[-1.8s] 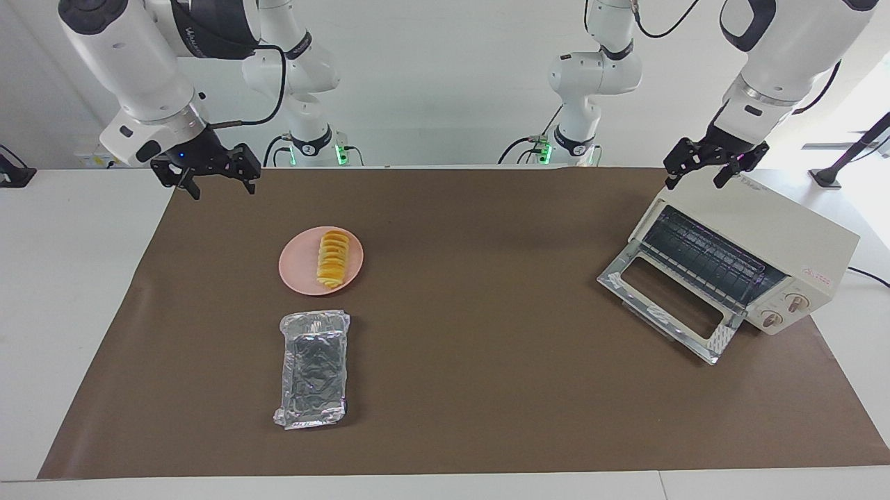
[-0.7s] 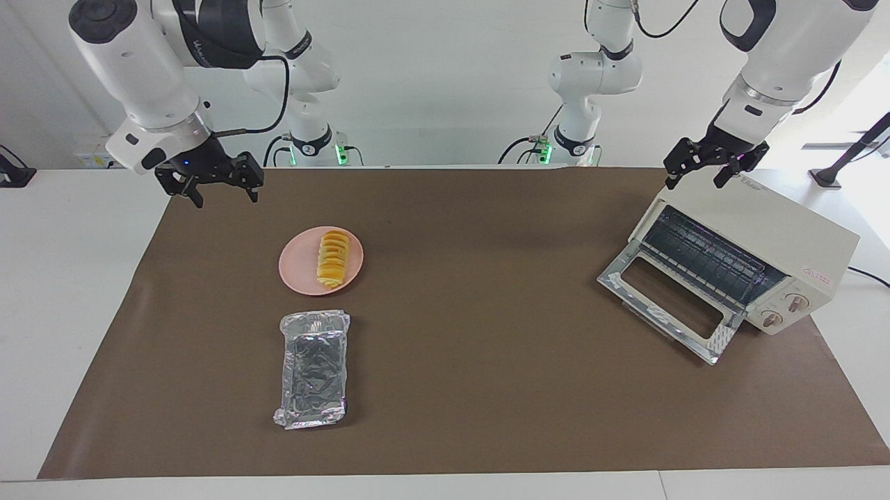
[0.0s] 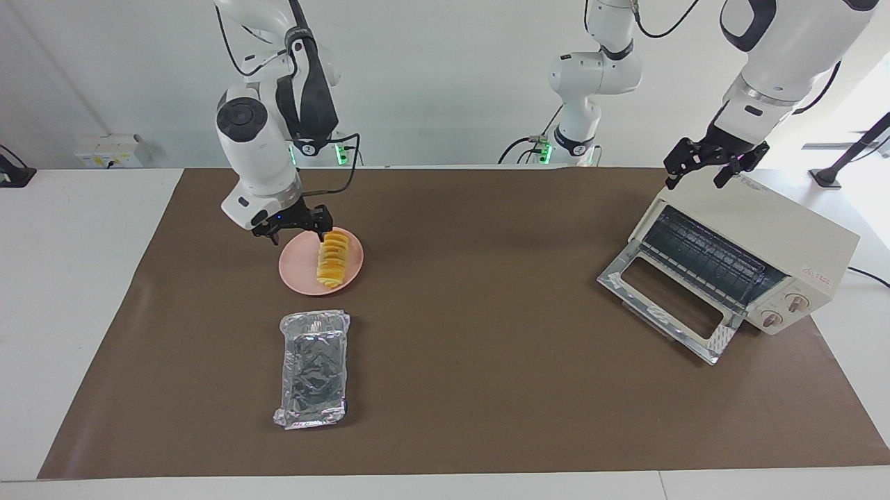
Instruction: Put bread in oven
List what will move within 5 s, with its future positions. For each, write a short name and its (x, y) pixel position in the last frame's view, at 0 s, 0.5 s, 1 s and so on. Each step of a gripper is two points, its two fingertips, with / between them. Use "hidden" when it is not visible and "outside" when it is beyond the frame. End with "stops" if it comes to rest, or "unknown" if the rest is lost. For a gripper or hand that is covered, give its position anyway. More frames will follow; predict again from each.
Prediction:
yellow ridged bread loaf: (332, 258) (332, 258) (332, 258) (332, 258) (332, 259) (322, 263) (312, 290) (307, 332) (311, 355) (316, 376) (315, 377)
robot's right gripper: (277, 242)/(319, 239) (298, 259)/(336, 256) (307, 264)/(344, 260) (313, 269)/(345, 265) (323, 269)/(333, 268) (312, 266)/(317, 266) (298, 288)/(304, 287) (300, 345)/(306, 345) (300, 373)/(305, 372) (310, 387)/(316, 385) (303, 386)/(321, 382)

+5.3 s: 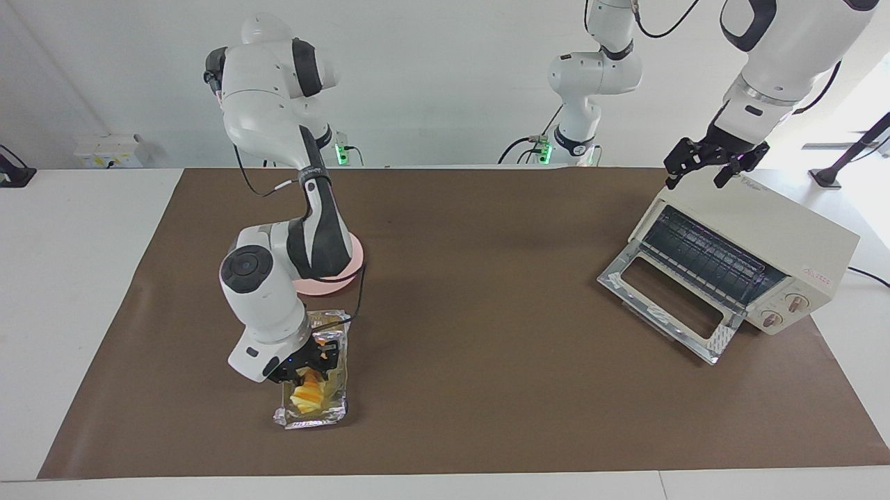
yellow ridged bread loaf: (313, 378) (313, 378) (313, 378) (313, 377) (313, 373) (320, 356) (377, 311) (450, 289) (477, 293) stops
aluminium foil tray: (313, 368) (313, 368) (313, 368) (313, 367) (313, 363) (322, 345) (382, 300) (457, 279) (484, 283) stops
robot's right gripper: (290, 376)/(327, 366) (265, 371)/(312, 359) (258, 383)/(303, 370) (271, 377)/(294, 370) (284, 374)/(284, 374) (282, 356)/(283, 355) (344, 306)/(344, 305) (446, 274)/(447, 274) (466, 287)/(467, 287) (462, 289)/(462, 289) (453, 287)/(473, 284)

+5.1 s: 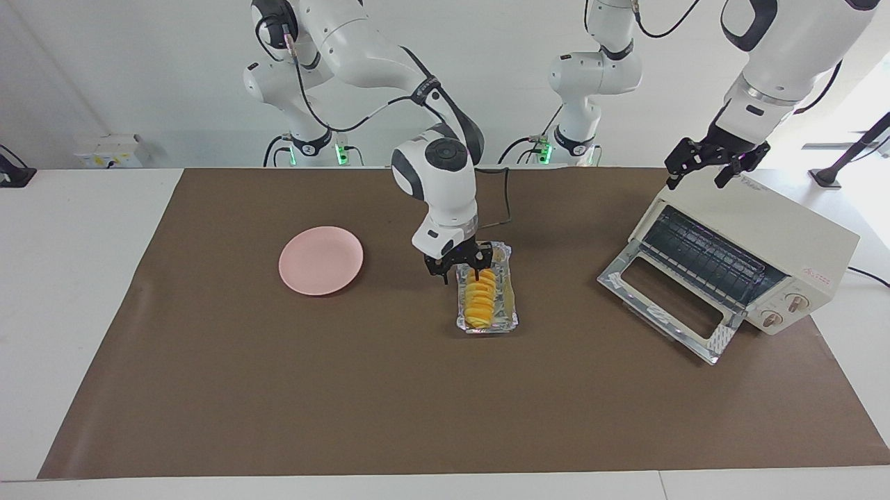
yellow ridged bread loaf: (480, 297) (480, 297) (480, 297) (480, 297) (480, 297) (480, 297) (480, 297) (478, 298) (504, 305) (573, 307) (653, 303)
aluminium foil tray: (484, 287) (484, 287) (484, 287) (484, 287) (484, 287) (484, 287) (484, 287) (483, 289) (510, 296) (580, 299) (659, 295)
robot's left gripper: (673, 186)/(718, 184) (620, 194)/(665, 193) (516, 243)/(559, 241) (430, 274)/(470, 273) (425, 277)/(463, 275) (432, 281)/(469, 280) (429, 280)/(464, 280) (444, 283)/(456, 283) (485, 292)/(485, 292) (583, 297)/(583, 296) (671, 299)/(672, 299)
robot's right gripper: (445, 281)/(474, 278) (370, 279)/(414, 275) (282, 270)/(329, 262) (224, 227)/(274, 218) (194, 185)/(245, 179) stops

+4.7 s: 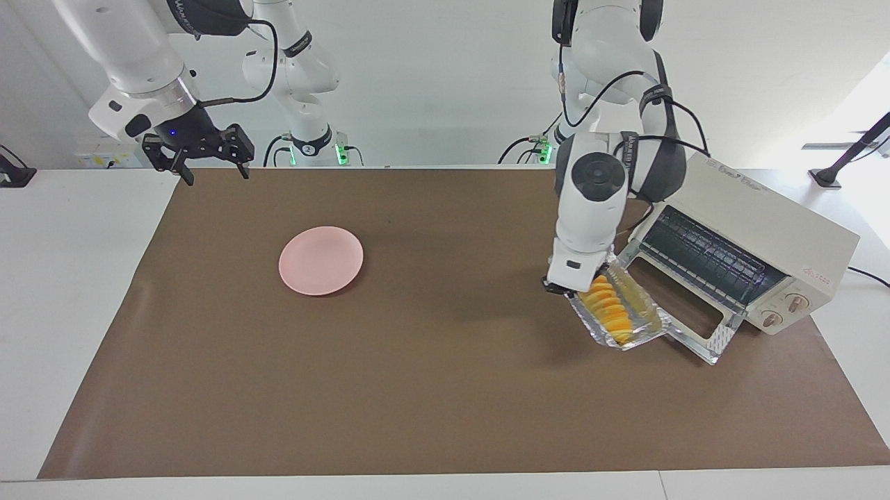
yellow ridged bread loaf: (605, 307) (680, 301) (706, 296) (708, 292) (709, 288) (708, 285) (706, 282) (705, 279) (708, 274) stops
aluminium foil tray: (612, 299) (685, 293) (710, 289) (711, 285) (712, 281) (711, 278) (710, 275) (709, 272) (711, 267) stops
robot's left gripper: (623, 300)/(624, 300) (673, 298)/(674, 297) (666, 293)/(667, 293) (669, 292)/(669, 291) (680, 288)/(680, 287) (693, 277)/(693, 276) (686, 279)/(686, 278) (675, 281)/(675, 280) (678, 274)/(679, 273) (685, 272)/(685, 271) (685, 265)/(685, 265)

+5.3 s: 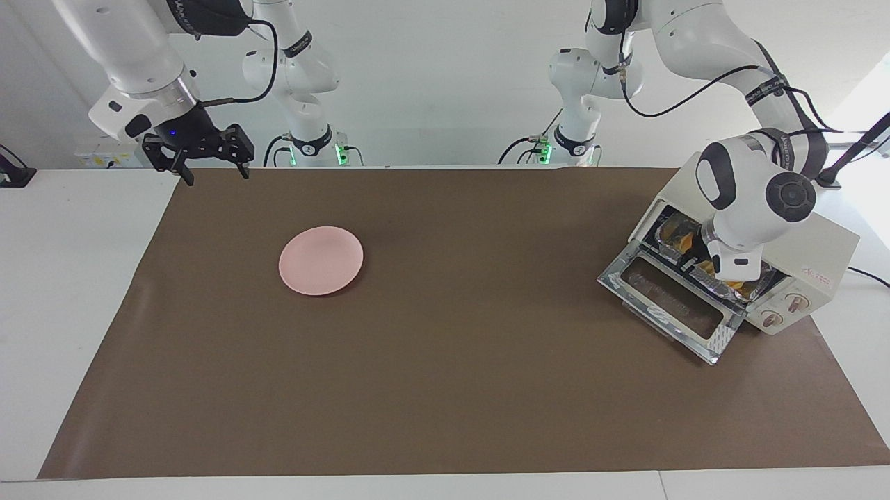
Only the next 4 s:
robot's left gripper: (684, 262)/(684, 262) (683, 262)/(685, 260) (674, 272)/(697, 251) (683, 268)/(711, 243) (682, 265)/(711, 240) (697, 212)/(735, 200) (706, 190)/(749, 185) (700, 191)/(744, 187) (683, 191)/(728, 188)

